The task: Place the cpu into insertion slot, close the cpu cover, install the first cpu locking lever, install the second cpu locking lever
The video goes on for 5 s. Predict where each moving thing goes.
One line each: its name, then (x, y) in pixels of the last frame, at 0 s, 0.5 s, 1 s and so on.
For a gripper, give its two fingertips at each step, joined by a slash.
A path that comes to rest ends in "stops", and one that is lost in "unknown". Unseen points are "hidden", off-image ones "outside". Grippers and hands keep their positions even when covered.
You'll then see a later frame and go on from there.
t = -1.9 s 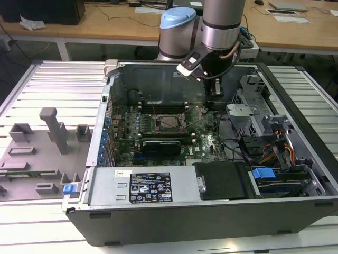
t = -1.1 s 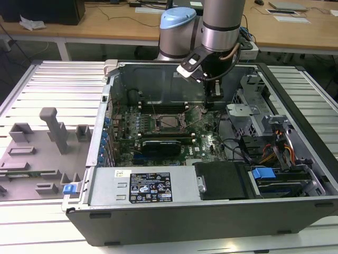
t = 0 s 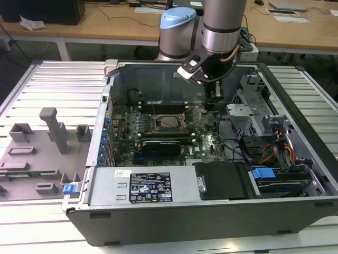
metal CPU cover: (192, 116) (192, 116) (192, 116) (192, 116) (190, 115) (188, 115) (186, 114) (185, 113) (182, 113) (180, 113) (176, 117)
gripper: (208, 109)/(208, 108) (208, 110)/(208, 109) (207, 112)/(207, 112) (206, 114)/(206, 114) (205, 114)/(205, 114) (200, 114)/(200, 114) (195, 113)/(195, 113) (194, 113)/(194, 113) (190, 113)/(190, 113) (188, 113)/(188, 112) (185, 112)/(185, 112)

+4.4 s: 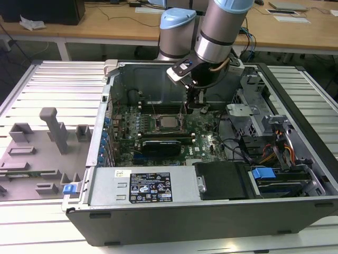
metal CPU cover: (181, 113) (177, 116) (172, 120) (170, 122) stops
gripper: (188, 113)/(188, 112) (186, 113)/(185, 112) (185, 113)/(185, 113) (186, 114)/(186, 113) (187, 114)/(187, 114) (184, 115)/(184, 115) (174, 115)/(174, 115) stops

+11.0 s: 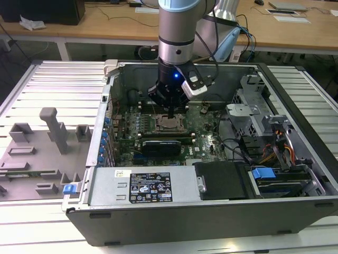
gripper: (171, 116)/(171, 117) (171, 116)/(171, 116) (171, 115)/(171, 115) (171, 115)/(171, 115) (171, 115)/(171, 115) (171, 115)/(171, 115) (171, 115)/(171, 115) (168, 115)/(168, 115) (163, 115)/(162, 115) (157, 115)/(157, 115) (151, 115)/(151, 115)

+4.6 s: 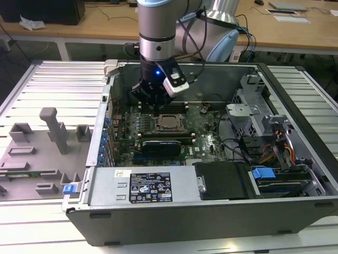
metal CPU locking lever: (153, 106) (153, 106) (153, 106) (153, 106) (153, 106) (153, 106) (153, 106) (153, 106) (153, 106) (158, 108) (166, 110)
gripper: (156, 115)/(156, 115) (150, 115)/(150, 115) (150, 113)/(150, 113) (151, 110)/(151, 110) (149, 110)/(149, 110) (148, 107)/(148, 107) (147, 105)/(147, 105) (146, 102)/(146, 102) (147, 101)/(146, 101) (152, 102)/(152, 102) (161, 102)/(161, 102)

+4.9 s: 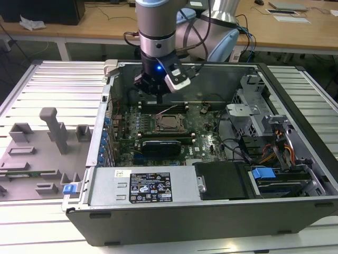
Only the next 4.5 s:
gripper: (159, 102)/(159, 102) (166, 102)/(166, 102) (169, 102)/(169, 102) (173, 102)/(172, 102) (175, 102)/(174, 102) (173, 102)/(173, 103) (173, 105)/(173, 105) stops

